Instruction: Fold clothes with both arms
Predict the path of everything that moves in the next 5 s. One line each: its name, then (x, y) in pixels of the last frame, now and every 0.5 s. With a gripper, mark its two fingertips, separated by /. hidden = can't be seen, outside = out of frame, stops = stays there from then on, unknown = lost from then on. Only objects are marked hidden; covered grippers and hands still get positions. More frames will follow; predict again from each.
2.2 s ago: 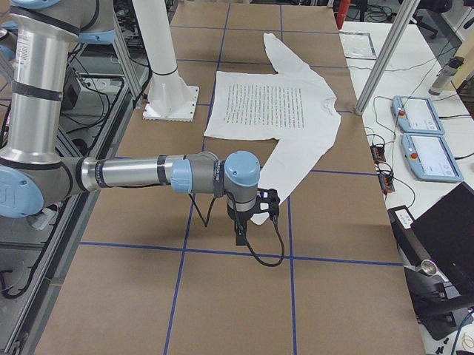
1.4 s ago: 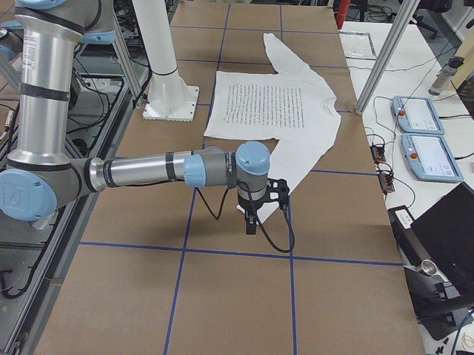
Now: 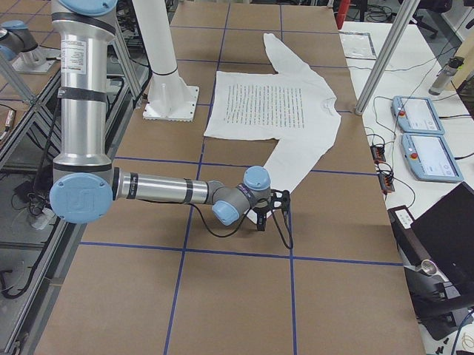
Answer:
white long-sleeve printed shirt: (281, 117) (281, 117) (281, 117) (281, 117) (281, 114) (280, 111) (279, 107) (279, 105) stops
robot's right gripper: (265, 208)/(263, 227) (261, 212)/(260, 228) (260, 215)/(259, 225) (260, 215)/(260, 215) (266, 195)/(266, 195) (284, 148)/(284, 149) (294, 105)/(294, 105) (303, 76)/(303, 76) (303, 67)/(303, 67) (295, 68)/(295, 68) (296, 65)/(295, 69)

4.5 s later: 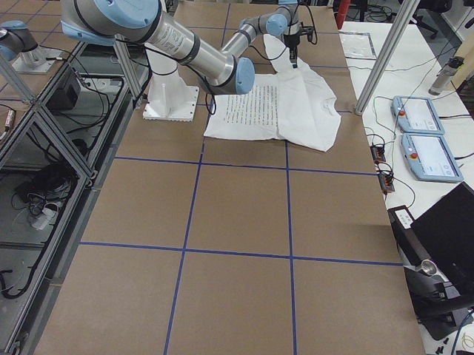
robot's left gripper: outside outside outside outside (279, 1)/(273, 7) (276, 11)/(272, 17) (271, 23)/(267, 29) (268, 30)/(265, 36) (267, 32)/(266, 37) (266, 34)/(265, 38) (265, 35)/(265, 38)
robot's right gripper: (295, 68)/(295, 68) (296, 65)/(295, 69) (298, 58)/(297, 67) (308, 65)/(311, 75) (317, 93)/(324, 104) (303, 126)/(312, 141) (281, 150)/(289, 168) stops

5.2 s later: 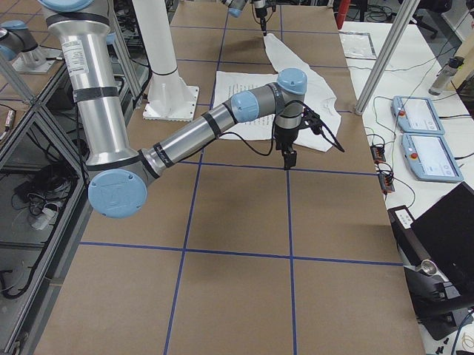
robot's left gripper: (266, 36)/(265, 37) (267, 38)/(267, 38) (281, 33)/(281, 33) (297, 24)/(297, 24) (300, 36)/(300, 36) (296, 66)/(296, 66) (286, 95)/(286, 95) (278, 104)/(279, 106) (275, 96)/(276, 103) (273, 75)/(271, 82) (265, 59)/(262, 65)
robot's right gripper: (279, 151)/(287, 169) (279, 150)/(286, 168) (278, 150)/(286, 168) (278, 150)/(286, 168) (278, 150)/(286, 168) (278, 150)/(285, 169) (278, 151)/(285, 170) (279, 152)/(286, 171) (284, 145)/(290, 164) (284, 131)/(288, 149) (270, 116)/(271, 132)

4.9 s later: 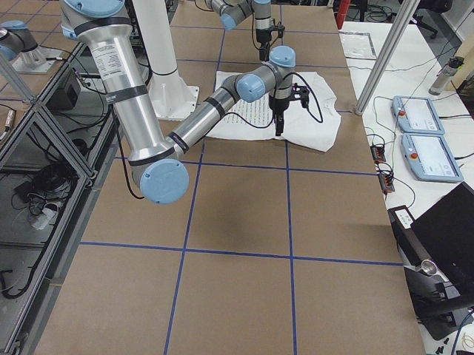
robot's left gripper: (266, 61)/(263, 67) (259, 53)/(255, 58) (244, 57)/(242, 62) (232, 64)/(231, 70) (226, 69)/(225, 76) (224, 72)/(223, 78) (222, 74)/(221, 79) (220, 76)/(219, 79) (219, 76)/(219, 76) stops
robot's right gripper: (274, 118)/(275, 134) (250, 115)/(248, 132) (229, 124)/(226, 141) (216, 125)/(211, 140) (213, 124)/(208, 140) (213, 125)/(209, 140) (213, 125)/(209, 140) (213, 125)/(209, 140) (212, 125)/(208, 140) (208, 125)/(202, 139) (208, 125)/(203, 136)

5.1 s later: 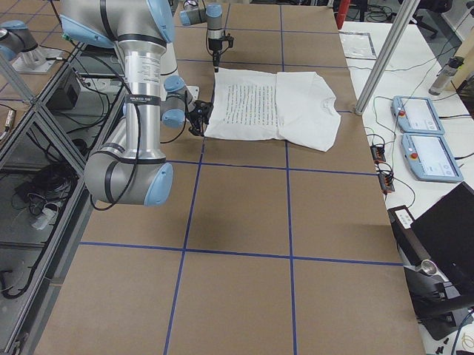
white long-sleeve printed shirt: (274, 109) (274, 109) (274, 109) (274, 109) (274, 109) (274, 108) (271, 105) (267, 100) (268, 98) (275, 100) (283, 102)
robot's left gripper: (217, 73)/(217, 73) (217, 73)/(217, 73) (217, 73)/(217, 73) (217, 72)/(217, 72) (217, 72)/(217, 72) (217, 72)/(217, 72) (214, 67)/(214, 67) (207, 46)/(207, 46) (232, 36)/(232, 36) (258, 34)/(258, 34) (277, 45)/(277, 45)
robot's right gripper: (208, 126)/(204, 137) (208, 129)/(204, 140) (208, 131)/(205, 138) (209, 132)/(207, 137) (210, 133)/(208, 139) (210, 134)/(209, 136) (209, 125)/(209, 125) (206, 107)/(205, 107) (230, 96)/(230, 96) (258, 91)/(258, 92) (287, 94)/(287, 94)

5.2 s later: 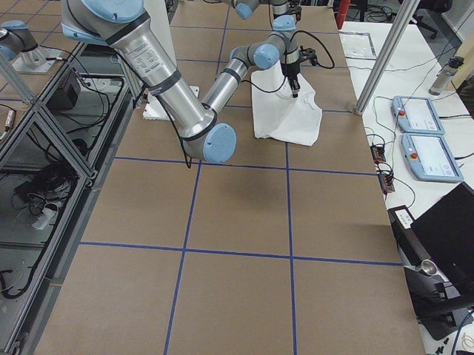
white long-sleeve printed shirt: (286, 103) (287, 105) (287, 108) (287, 108) (287, 108) (287, 108) (287, 108) (287, 108) (287, 107) (284, 98) (283, 92)
robot's left gripper: (284, 48)/(284, 48) (298, 58)/(298, 58) (301, 65)/(301, 67) (296, 60)/(294, 67) (278, 57)/(275, 63) (260, 67)/(259, 73) (258, 71)/(257, 76) (258, 73)/(258, 77) (258, 74)/(258, 75) (269, 61)/(269, 61) (296, 47)/(296, 47)
robot's right gripper: (295, 97)/(295, 98) (310, 112)/(310, 113) (314, 122)/(314, 122) (312, 125)/(314, 129) (309, 118)/(312, 128) (308, 116)/(312, 127) (308, 116)/(313, 128) (308, 116)/(312, 128) (308, 116)/(312, 127) (304, 114)/(309, 126) (304, 110)/(310, 122)

